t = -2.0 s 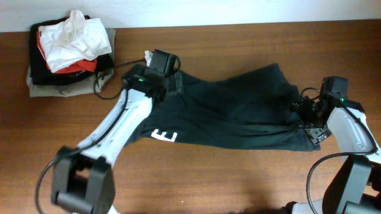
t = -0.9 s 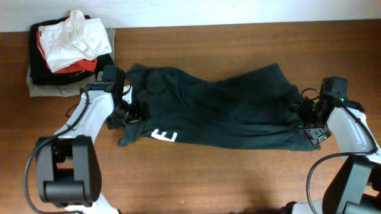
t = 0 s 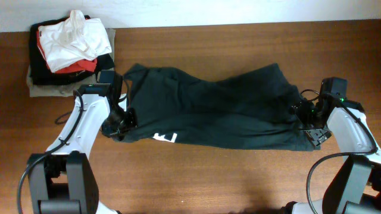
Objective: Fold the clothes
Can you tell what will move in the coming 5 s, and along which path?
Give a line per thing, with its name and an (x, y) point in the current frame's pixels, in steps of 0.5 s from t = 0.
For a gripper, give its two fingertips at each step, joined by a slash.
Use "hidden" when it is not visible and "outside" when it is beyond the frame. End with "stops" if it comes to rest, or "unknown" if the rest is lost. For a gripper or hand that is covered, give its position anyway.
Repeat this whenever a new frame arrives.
dark green Nike T-shirt: (218, 110) (215, 112) (213, 113) (213, 113) (213, 115) (212, 119) (211, 126) stops
robot's left gripper: (130, 133)/(130, 133) (121, 137)/(121, 137) (117, 138)/(117, 138) (117, 136)/(117, 136) (116, 145)/(116, 145) (116, 157)/(116, 157) (107, 181)/(136, 168) (130, 99)/(154, 87) (115, 99)/(132, 83) (126, 94)/(129, 91) (128, 95)/(128, 95)
robot's right gripper: (292, 115)/(308, 137) (291, 117)/(310, 137) (290, 119)/(311, 136) (295, 135)/(299, 138) (313, 136)/(313, 136) (323, 135)/(325, 137) (313, 126)/(331, 140) (265, 99)/(289, 111) (260, 99)/(285, 111) (261, 94)/(286, 105) (263, 73)/(284, 85)

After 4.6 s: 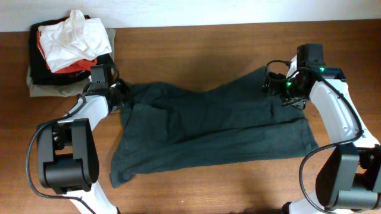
dark green Nike T-shirt: (211, 127) (211, 127) (211, 127) (211, 127) (211, 125) (212, 128) (212, 132) (211, 137) (209, 137) (199, 136) (190, 136)
robot's left gripper: (127, 93)/(128, 92) (128, 95)/(128, 95) (128, 96)/(128, 96) (128, 96)/(128, 96) (123, 82)/(123, 82) (121, 93)/(121, 93) (131, 132)/(131, 132) (130, 153)/(130, 153) (124, 145)/(143, 136) (150, 145)/(150, 145) (117, 138)/(117, 138)
robot's right gripper: (261, 90)/(286, 100) (265, 66)/(286, 78) (254, 64)/(275, 70) (263, 70)/(266, 71) (275, 62)/(275, 63) (303, 72)/(303, 72) (304, 92)/(304, 92) (306, 109)/(307, 109) (293, 103)/(307, 108) (275, 124)/(276, 125) (265, 128)/(265, 128)

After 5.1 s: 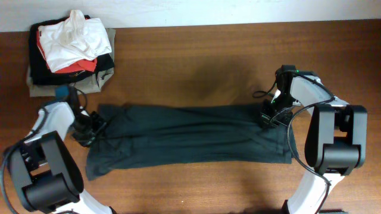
dark green Nike T-shirt: (188, 136) (187, 134) (186, 133) (181, 131) (173, 131) (171, 131) (178, 131) (174, 131) (161, 132) stops
robot's left gripper: (106, 138)/(106, 138) (121, 118)/(121, 118) (150, 132)/(150, 132) (112, 133)/(112, 133) (101, 118)/(118, 108) (104, 117)/(122, 108) stops
robot's right gripper: (263, 128)/(263, 128) (285, 109)/(287, 109) (275, 108)/(298, 116) (273, 109)/(301, 117) (250, 121)/(273, 129) (239, 128)/(246, 131) (278, 123)/(278, 123) (208, 112)/(208, 113) (183, 118)/(195, 119) (201, 127)/(220, 128) (171, 150)/(188, 146)

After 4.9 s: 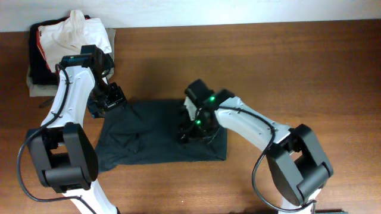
dark green Nike T-shirt: (161, 132) (161, 132) (161, 132) (161, 132) (161, 133) (158, 136) (157, 137) (157, 137) (198, 125) stops
robot's left gripper: (106, 116)/(124, 108) (106, 116)/(124, 108) (106, 116)/(124, 107) (106, 116)/(124, 107) (106, 116)/(124, 107) (106, 116)/(124, 107) (106, 117)/(125, 107) (106, 117)/(125, 107) (102, 116)/(128, 104) (120, 133)/(143, 122) (136, 132)/(156, 123)
robot's right gripper: (180, 143)/(198, 140) (200, 104)/(227, 106) (186, 108)/(203, 110) (159, 103)/(180, 104) (173, 136)/(182, 135) (176, 149)/(184, 148) (212, 131)/(233, 133) (213, 141)/(215, 141) (253, 117)/(259, 120) (269, 80)/(294, 93) (281, 80)/(305, 94)

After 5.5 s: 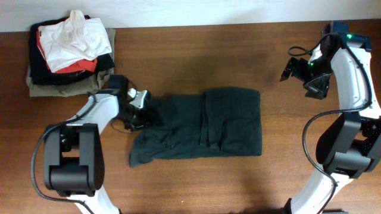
dark green Nike T-shirt: (198, 125) (170, 120) (174, 119) (181, 119) (181, 119) (181, 119) (181, 119) (182, 120) stops
robot's left gripper: (151, 127)/(164, 123) (134, 119)/(134, 118) (168, 100)/(169, 100) (186, 111)/(207, 116) (138, 110)/(167, 107) (157, 124)/(181, 123) (176, 120)/(180, 120) (211, 148)/(222, 152) (181, 87)/(199, 92) (201, 105)/(216, 108) (217, 103)/(231, 107)

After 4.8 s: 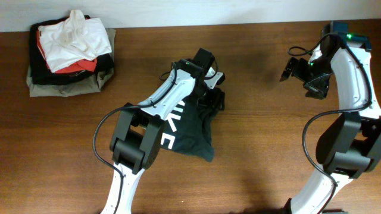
dark green Nike T-shirt: (182, 121) (186, 121) (188, 121) (194, 125) (192, 124) (192, 124) (192, 124) (194, 124) (217, 127) stops
robot's left gripper: (210, 105)/(225, 108) (220, 105)/(235, 109) (195, 88)/(212, 91) (216, 104)/(233, 109) (152, 65)/(175, 61) (149, 85)/(152, 85) (149, 98)/(149, 98) (169, 118)/(169, 118) (192, 116)/(192, 116) (167, 101)/(187, 100) (193, 114)/(210, 115)

